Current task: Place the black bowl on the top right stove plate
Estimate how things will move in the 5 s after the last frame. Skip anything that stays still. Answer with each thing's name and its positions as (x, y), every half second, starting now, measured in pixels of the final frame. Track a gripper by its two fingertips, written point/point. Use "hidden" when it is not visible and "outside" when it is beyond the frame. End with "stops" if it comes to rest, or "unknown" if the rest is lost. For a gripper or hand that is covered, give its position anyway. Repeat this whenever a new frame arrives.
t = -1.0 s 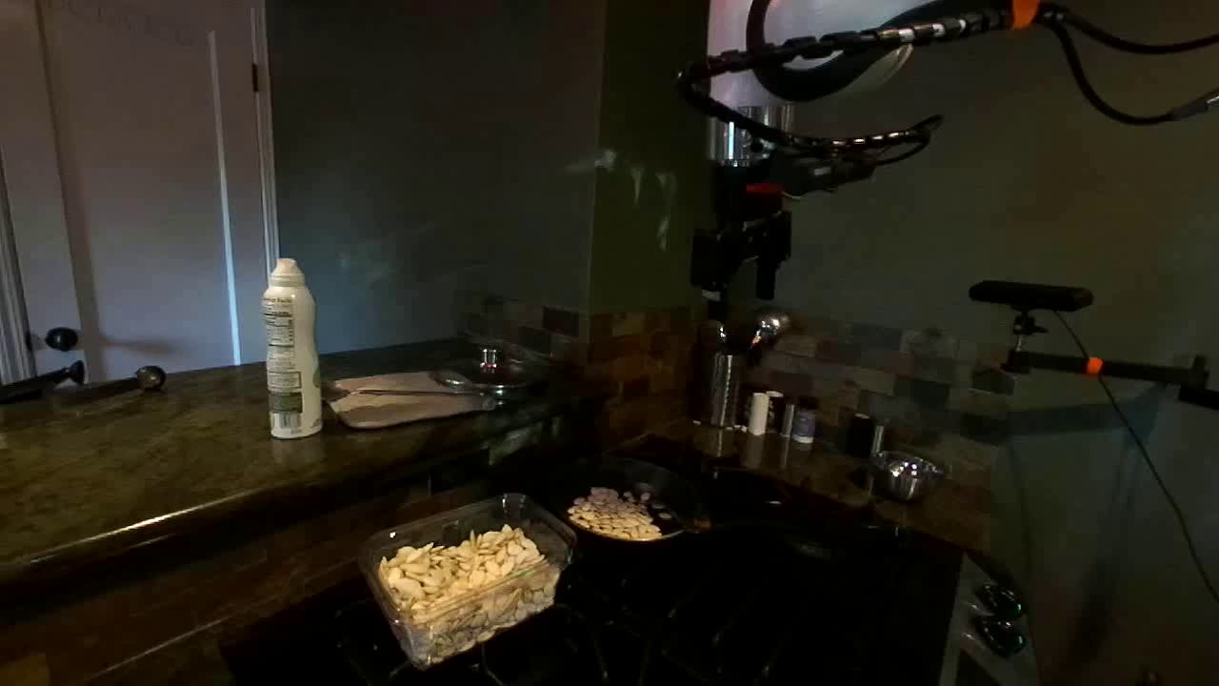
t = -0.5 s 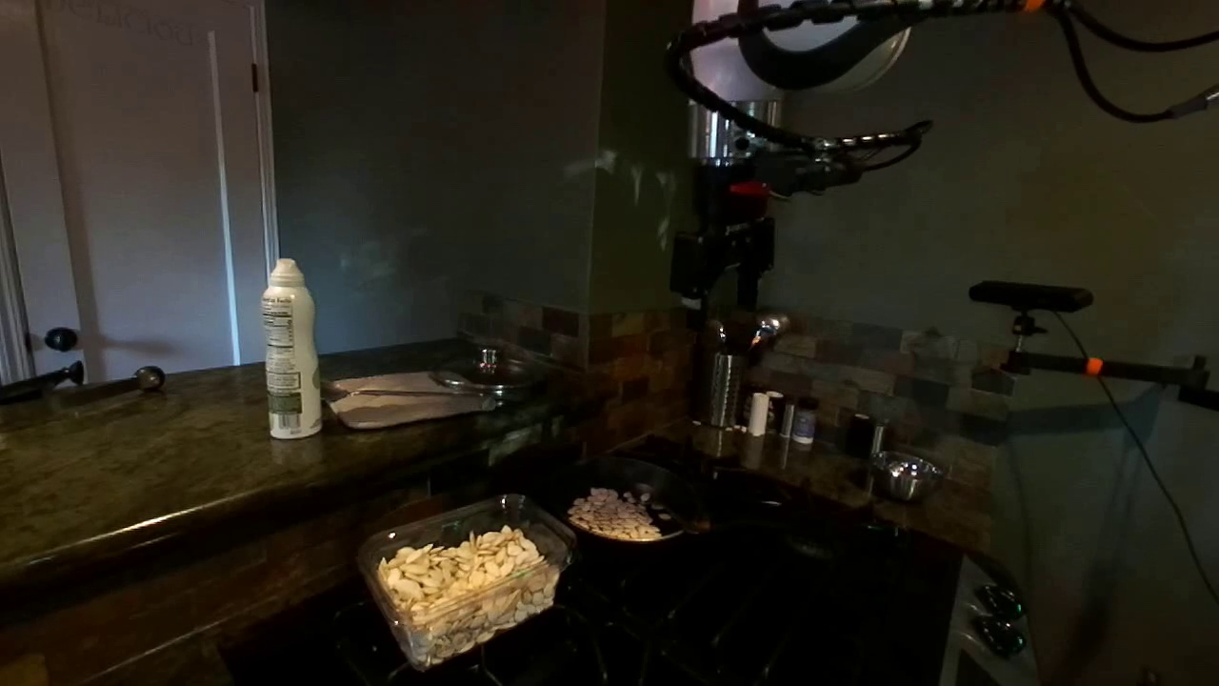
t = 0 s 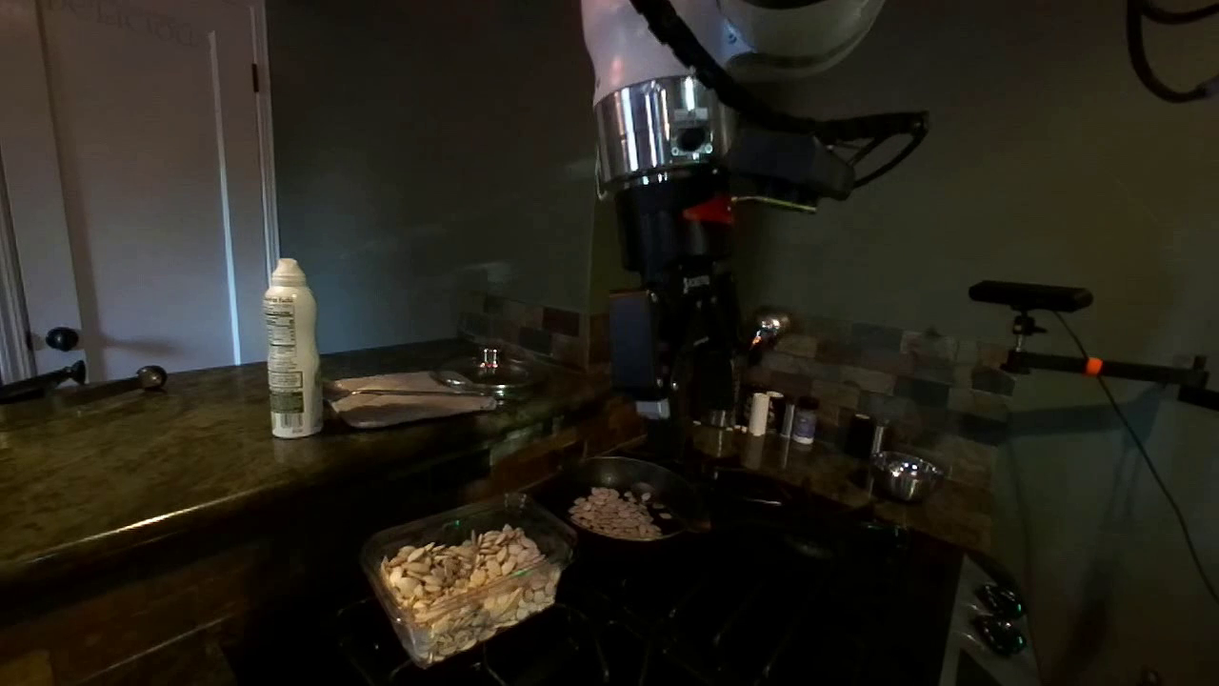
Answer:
gripper: (720, 407)/(671, 448) (703, 418)/(637, 449) (641, 617)/(487, 676) (588, 668)/outside outside outside outside outside outside outside (420, 619)/(409, 618)

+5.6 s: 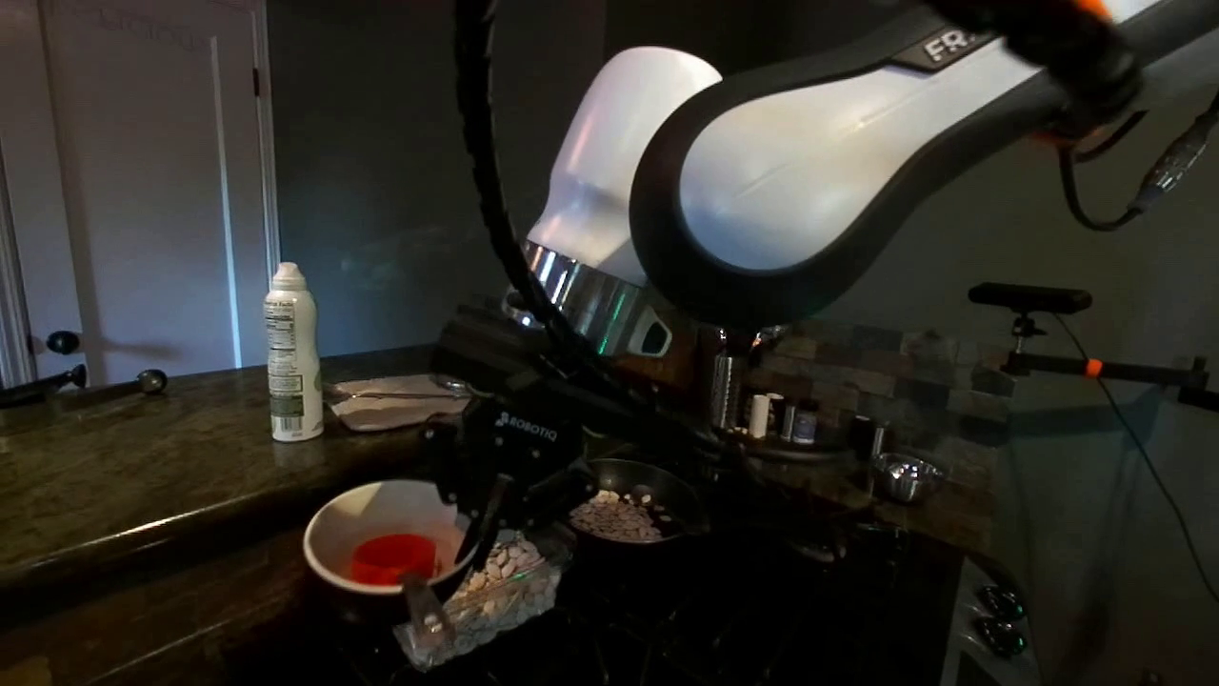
black bowl with white and red interior: (390, 553) (571, 404) (629, 393) (703, 417) (701, 427) (696, 430) (697, 431) (697, 435) stops
gripper: (478, 555)/(468, 553) (614, 415)/(609, 412) (677, 407)/(672, 404) (747, 425)/(743, 423) (733, 443)/(730, 441) (719, 427)/(716, 424) (725, 448)/(721, 446) (714, 450)/(711, 448) (727, 448)/(724, 446) (721, 449)/(717, 447) (728, 453)/(707, 440)

